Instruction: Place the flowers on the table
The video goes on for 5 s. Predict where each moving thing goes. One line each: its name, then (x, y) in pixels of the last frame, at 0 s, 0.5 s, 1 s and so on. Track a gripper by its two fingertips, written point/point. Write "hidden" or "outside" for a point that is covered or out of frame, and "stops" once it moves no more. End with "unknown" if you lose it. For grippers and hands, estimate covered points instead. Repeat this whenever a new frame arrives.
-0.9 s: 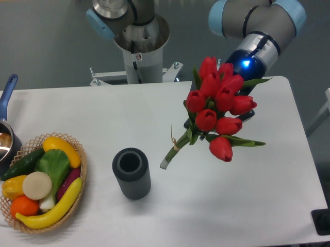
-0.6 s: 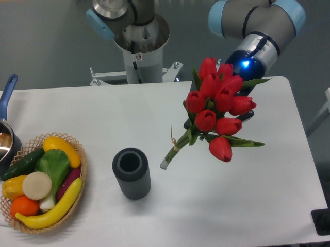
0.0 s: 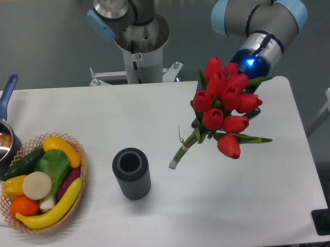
red tulip bouquet: (220, 112) (226, 119) (224, 125) (211, 132) (206, 132) (204, 145) (200, 152) (196, 153) (192, 153) stops
gripper: (210, 136)/(193, 125) (220, 142)/(203, 133) (230, 143)/(214, 136) (226, 141)/(214, 134) (221, 135)/(214, 125) (215, 148)/(210, 137) (212, 154)/(207, 143) (207, 157)/(202, 146) (212, 163)/(202, 141) (222, 161)/(209, 137) (244, 136)/(229, 109)

